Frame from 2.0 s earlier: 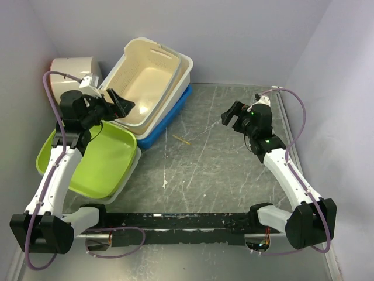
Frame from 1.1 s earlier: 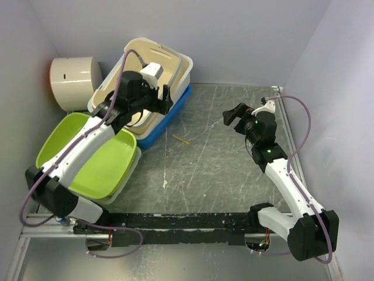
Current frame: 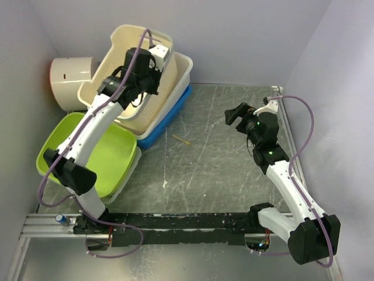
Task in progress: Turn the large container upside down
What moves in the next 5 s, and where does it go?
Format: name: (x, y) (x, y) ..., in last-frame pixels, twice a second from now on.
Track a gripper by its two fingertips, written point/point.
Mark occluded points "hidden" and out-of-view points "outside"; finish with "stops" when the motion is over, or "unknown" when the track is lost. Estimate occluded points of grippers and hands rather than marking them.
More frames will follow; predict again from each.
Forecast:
cream perforated basket: (131, 79) (142, 47) (198, 75) (220, 88) (239, 91) (237, 120) (231, 122) (234, 126) stops
robot's left gripper: (156, 82)/(157, 82) (166, 49)/(167, 50) (208, 78)/(209, 79) (242, 110)/(243, 110) (250, 105)/(251, 105) (249, 109)/(249, 109) (250, 122)/(251, 122) (250, 114)/(262, 123) (197, 99)/(212, 105) (195, 118)/(210, 124) (222, 144)/(234, 151)
robot's right gripper: (227, 111)/(243, 118) (250, 92)/(270, 103) (297, 87)/(318, 106) (307, 88)/(329, 108) (319, 90)/(339, 111) (320, 90)/(341, 112) (311, 89)/(332, 109) (299, 88)/(321, 106) (238, 100)/(258, 106) (245, 123)/(263, 133) (257, 134)/(273, 147)

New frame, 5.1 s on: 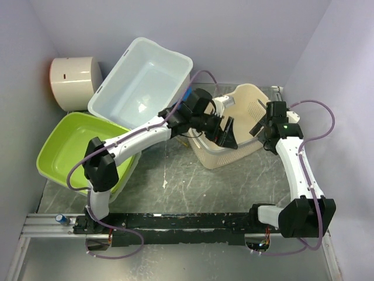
cream perforated basket: (234, 126) (239, 129) (245, 133) (248, 132) (259, 125) (258, 126) (251, 127) (250, 124) (258, 120) stops
robot's left gripper: (225, 139)/(237, 146) (196, 109)/(210, 116) (192, 135)/(207, 140) (211, 136)/(224, 136) (213, 101)/(225, 99) (212, 106)/(224, 108) (179, 95)/(195, 99) (171, 103)/(188, 107) (171, 104)/(187, 110) (174, 105)/(189, 113) (175, 106)/(189, 113)
robot's right gripper: (256, 136)/(271, 148) (269, 137)/(278, 151) (279, 123)/(293, 138) (260, 124)/(275, 134) (235, 129)/(250, 138) (230, 129)/(246, 135) (195, 140)/(204, 140) (208, 110)/(210, 111) (218, 107)/(238, 106) (226, 129)/(242, 124) (217, 128)/(232, 126)

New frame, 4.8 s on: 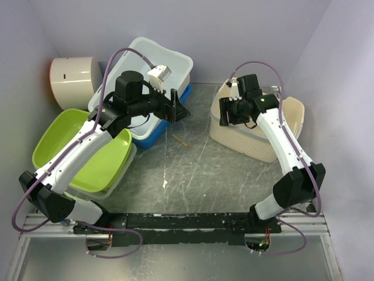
cream perforated basket: (256, 121) (257, 119) (256, 121) (254, 131) (259, 144) (220, 116) (213, 124) (217, 126) (218, 126) (220, 125) (226, 124)
robot's left gripper: (175, 105)/(189, 113) (175, 107)/(189, 114) (175, 110)/(190, 117) (175, 111)/(189, 118) (175, 111)/(189, 118) (173, 105)/(188, 112) (171, 98)/(185, 106) (178, 110)/(192, 115) (186, 120)/(199, 122) (195, 123)/(206, 123) (207, 117)/(215, 114)
robot's right gripper: (220, 124)/(232, 123) (224, 125)/(244, 121) (228, 134)/(248, 130) (227, 135)/(235, 133) (227, 137)/(228, 137) (215, 99)/(216, 100) (231, 101)/(231, 103) (243, 104)/(248, 114) (237, 111)/(242, 116) (233, 111)/(236, 115) (244, 113)/(246, 117)

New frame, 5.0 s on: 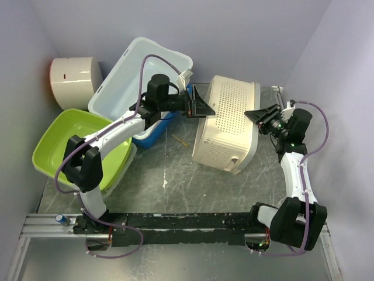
cream perforated basket: (227, 124) (230, 123) (214, 142) (216, 145) (216, 145) (216, 145) (223, 142) (252, 128) (252, 122) (252, 112) (252, 107)
small yellow stick: (181, 140) (181, 140) hidden (172, 155) (170, 160) stops
robot's left gripper: (208, 116)/(216, 114) (226, 115)/(231, 114) (241, 132)/(244, 131) (217, 125)/(229, 130) (201, 139)/(215, 143) (189, 130)/(205, 134) (194, 144)/(209, 146) (223, 118)/(236, 120) (192, 82)/(207, 89) (174, 101)/(190, 107) (158, 97)/(176, 102)
robot's right gripper: (245, 113)/(247, 117) (256, 117)/(258, 123) (252, 129)/(256, 141) (268, 115)/(277, 127) (264, 109)/(274, 121) (265, 108)/(276, 119) (263, 107)/(275, 118) (258, 111)/(271, 121) (241, 150)/(253, 161) (247, 127)/(254, 139) (210, 104)/(224, 110)

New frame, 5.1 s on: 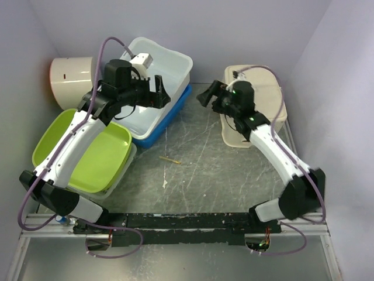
cream perforated basket: (252, 106) (259, 105) (264, 105) stops
large white plastic tub: (142, 89) (142, 89) (142, 89) (142, 89) (142, 89) (141, 88) (159, 87) (173, 90) (183, 98) (191, 104) (198, 118)
robot's left gripper: (151, 95)/(169, 98) (146, 102)/(165, 104) (147, 105)/(166, 107) (145, 105)/(164, 108) (153, 96)/(171, 101) (168, 101)/(171, 103) (169, 90)/(172, 92) (163, 63)/(165, 64) (174, 68)/(176, 69) (185, 70)/(187, 71) (191, 90)/(193, 90)
robot's right gripper: (199, 97)/(213, 102) (218, 96)/(234, 104) (217, 89)/(233, 96) (223, 86)/(238, 94) (219, 86)/(235, 93) (232, 96)/(248, 104) (235, 96)/(251, 105) (235, 97)/(251, 106) (247, 92)/(263, 102) (261, 91)/(281, 103) (267, 92)/(289, 105)

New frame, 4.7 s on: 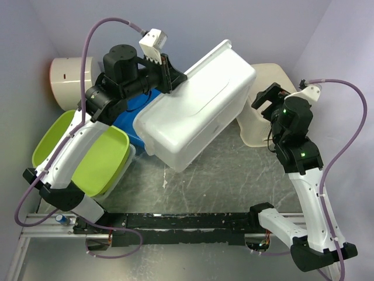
cream perforated basket: (266, 104) (266, 104) (266, 104) (266, 104) (266, 104) (266, 104) (266, 104) (266, 104) (265, 101) (263, 97) (262, 97)
large white plastic tub: (194, 107) (201, 125) (202, 135) (202, 142) (199, 142) (200, 144) (209, 151) (210, 160) (210, 164) stops
small yellow stick: hidden hidden hidden hidden hidden hidden (170, 160) (165, 161) (162, 162) stops
robot's left gripper: (185, 75)/(187, 76) (194, 94)/(195, 94) (195, 101)/(197, 100) (192, 114)/(193, 113) (175, 115)/(176, 114) (173, 121)/(174, 120) (171, 141)/(172, 141) (167, 143)/(180, 141) (161, 134)/(176, 134) (163, 136)/(178, 137) (171, 146)/(185, 147)
robot's right gripper: (260, 93)/(280, 104) (276, 90)/(298, 105) (278, 90)/(301, 105) (274, 89)/(297, 103) (267, 88)/(289, 101) (263, 89)/(285, 102) (261, 96)/(283, 109) (270, 114)/(281, 132) (261, 106)/(266, 122) (259, 103)/(264, 118) (257, 104)/(264, 119)

